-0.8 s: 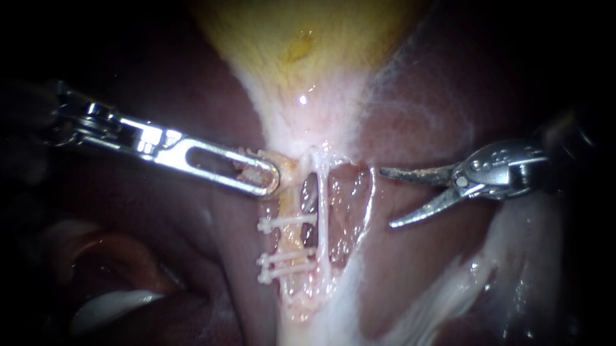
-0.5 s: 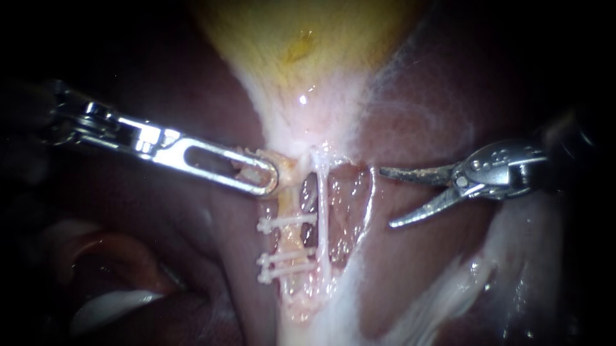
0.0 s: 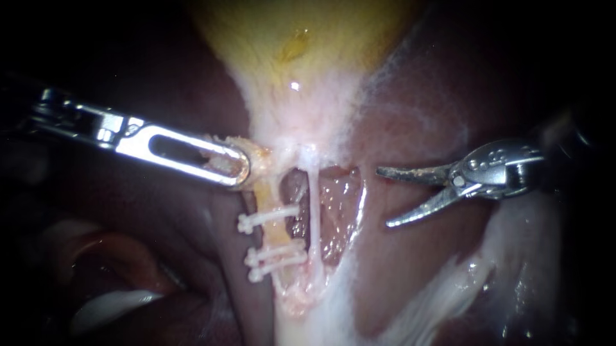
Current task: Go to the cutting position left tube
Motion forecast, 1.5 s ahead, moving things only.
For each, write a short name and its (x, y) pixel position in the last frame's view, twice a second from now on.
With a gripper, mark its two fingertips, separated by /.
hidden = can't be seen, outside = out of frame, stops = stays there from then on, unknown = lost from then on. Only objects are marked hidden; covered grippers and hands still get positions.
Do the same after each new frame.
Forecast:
right gripper: (377, 170)/(387, 224) (337, 191)/(345, 243) (300, 210)/(302, 258) (283, 220)/(273, 262)

